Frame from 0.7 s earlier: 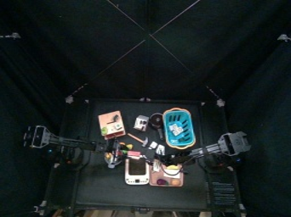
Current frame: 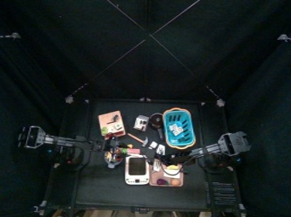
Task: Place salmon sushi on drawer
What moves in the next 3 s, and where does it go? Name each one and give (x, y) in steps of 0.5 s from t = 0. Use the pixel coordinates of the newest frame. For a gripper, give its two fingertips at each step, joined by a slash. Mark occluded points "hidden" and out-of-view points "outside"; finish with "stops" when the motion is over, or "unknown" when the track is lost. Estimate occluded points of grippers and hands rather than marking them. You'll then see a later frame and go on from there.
salmon sushi: (133, 152) (132, 149) (130, 141) (124, 119) (118, 119) (113, 119) (109, 118)
left gripper: (130, 156)/(131, 149) (129, 153)/(130, 146) (127, 145)/(127, 138) (122, 124)/(120, 118) (118, 123)/(115, 117) (113, 122)/(110, 116) (109, 121)/(105, 116)

